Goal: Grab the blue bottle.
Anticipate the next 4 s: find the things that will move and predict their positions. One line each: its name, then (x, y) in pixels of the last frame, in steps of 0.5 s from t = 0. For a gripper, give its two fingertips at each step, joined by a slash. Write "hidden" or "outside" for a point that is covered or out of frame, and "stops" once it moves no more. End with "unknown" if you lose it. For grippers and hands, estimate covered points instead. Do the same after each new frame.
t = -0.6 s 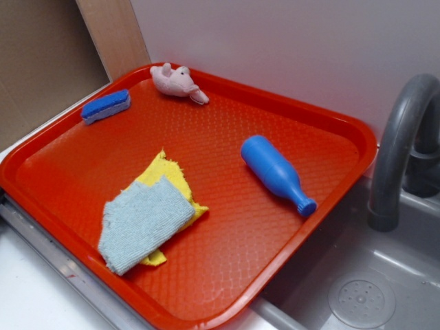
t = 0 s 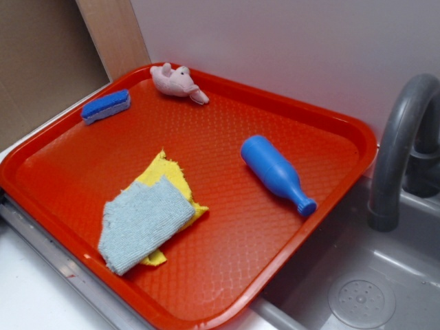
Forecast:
blue plastic bottle: (274, 172) (274, 172) (274, 172) (274, 172) (274, 172) (275, 171) (276, 171) (217, 96) hidden
robot's right gripper: outside outside/(9, 11) (144, 9)/(118, 48) (223, 62)/(174, 94) (279, 123)/(228, 149) (297, 157)/(249, 181) (292, 166)/(255, 185) (200, 76)/(179, 100) outside/(94, 19)

